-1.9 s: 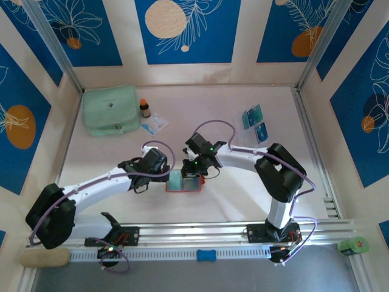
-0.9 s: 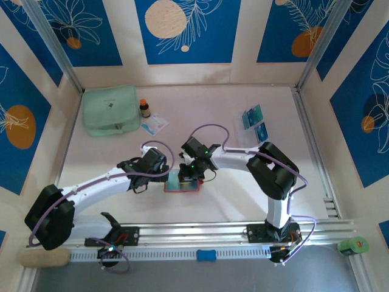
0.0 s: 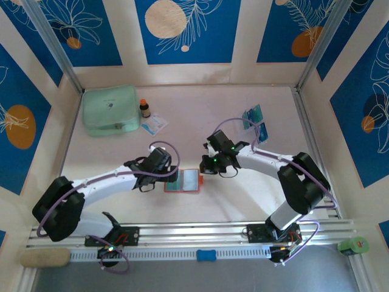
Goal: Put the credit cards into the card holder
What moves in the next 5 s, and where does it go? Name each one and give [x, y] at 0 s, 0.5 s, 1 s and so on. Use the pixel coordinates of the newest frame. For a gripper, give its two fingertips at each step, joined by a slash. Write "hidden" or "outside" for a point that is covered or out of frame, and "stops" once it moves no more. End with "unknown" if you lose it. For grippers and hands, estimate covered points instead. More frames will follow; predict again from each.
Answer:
red card holder: [182, 181] [182, 181] [182, 181] [182, 181] [183, 181] [183, 181] [183, 181] [183, 181] [185, 180] [189, 180] [192, 179]
robot's left gripper: [151, 170]/[172, 172] [154, 172]/[175, 174] [152, 169]/[173, 168] [158, 168]/[177, 165] [160, 171]/[179, 168] [161, 171]/[179, 168] [162, 171]/[181, 168] [166, 173]/[185, 171] [173, 165]/[190, 161] [183, 165]/[197, 159] [186, 165]/[200, 160]
robot's right gripper: [202, 171]/[203, 171] [204, 171]/[207, 171] [200, 181]/[202, 180] [196, 182]/[197, 182] [198, 184]/[199, 184] [198, 184]/[198, 184] [198, 184]/[198, 184] [197, 184]/[197, 184] [197, 184]/[197, 184] [201, 182]/[201, 182] [206, 176]/[212, 177]

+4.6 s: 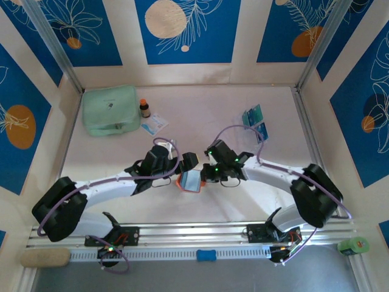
red card holder: [190, 180] [192, 179] [195, 178] stops
robot's left gripper: [183, 165]/[197, 159] [186, 165]/[200, 160] [191, 169]/[205, 164] [199, 176]/[213, 171] [200, 155]/[213, 151] [167, 149]/[185, 145] [162, 158]/[181, 157] [169, 166]/[189, 169] [176, 172]/[195, 177] stops
robot's right gripper: [203, 178]/[204, 178] [205, 178]/[211, 179] [209, 178]/[209, 178] [214, 169]/[219, 170] [216, 168]/[220, 169] [188, 174]/[191, 174] [201, 180]/[202, 180] [203, 183]/[203, 183] [203, 183]/[203, 183] [212, 173]/[213, 173] [208, 172]/[213, 173]

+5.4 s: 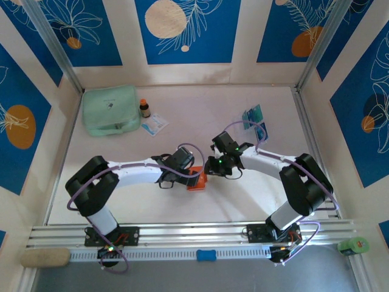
robot's right gripper: [207, 172]/[212, 173] [205, 172]/[209, 172] [208, 174]/[209, 175] [208, 174]/[210, 174] [208, 173]/[208, 173] [203, 174]/[204, 174] [202, 175]/[202, 175] stops

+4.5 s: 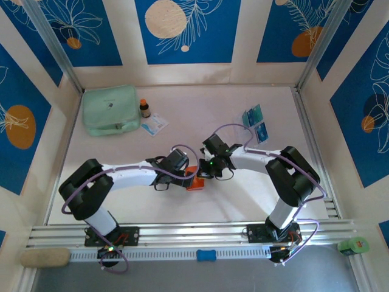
robot's right gripper: [199, 176]/[199, 176] [201, 175]/[201, 175] [201, 173]/[202, 173] [200, 174]/[200, 174] [201, 174]/[201, 174] [200, 174]/[201, 174] [201, 175]/[201, 175] [202, 178]/[202, 178] [200, 178]/[200, 178] [200, 177]/[200, 177] [204, 177]/[211, 177]

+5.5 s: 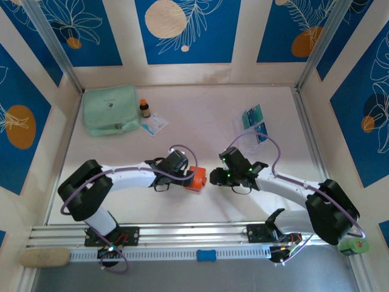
robot's left gripper: [168, 173]/[188, 177] [170, 175]/[190, 178] [170, 179]/[191, 182] [170, 178]/[191, 181] [170, 177]/[191, 180] [170, 174]/[191, 178] [174, 161]/[194, 167] [173, 165]/[192, 172] stops
robot's right gripper: [213, 179]/[220, 179] [205, 179]/[213, 179] [204, 181]/[212, 181] [202, 180]/[210, 180] [207, 178]/[208, 178] [212, 171]/[212, 171] [211, 170]/[213, 170] [208, 163]/[213, 163] [207, 168]/[212, 168] [211, 170]/[211, 169] [208, 169]/[209, 169]

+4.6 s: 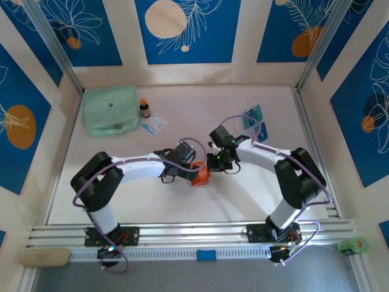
robot's left gripper: [173, 165]/[192, 171] [173, 165]/[192, 171] [173, 165]/[192, 171] [173, 165]/[192, 171] [173, 165]/[192, 172] [173, 165]/[192, 171] [162, 142]/[183, 145] [110, 146]/[133, 144] [110, 145]/[132, 144] [112, 139]/[133, 139] [113, 139]/[134, 139]
robot's right gripper: [211, 169]/[211, 169] [208, 170]/[208, 170] [205, 170]/[206, 170] [205, 171]/[205, 171] [205, 171]/[205, 171] [204, 170]/[206, 171] [201, 142]/[218, 146] [247, 141]/[268, 145] [246, 138]/[267, 138] [246, 135]/[265, 134] [246, 135]/[265, 134]

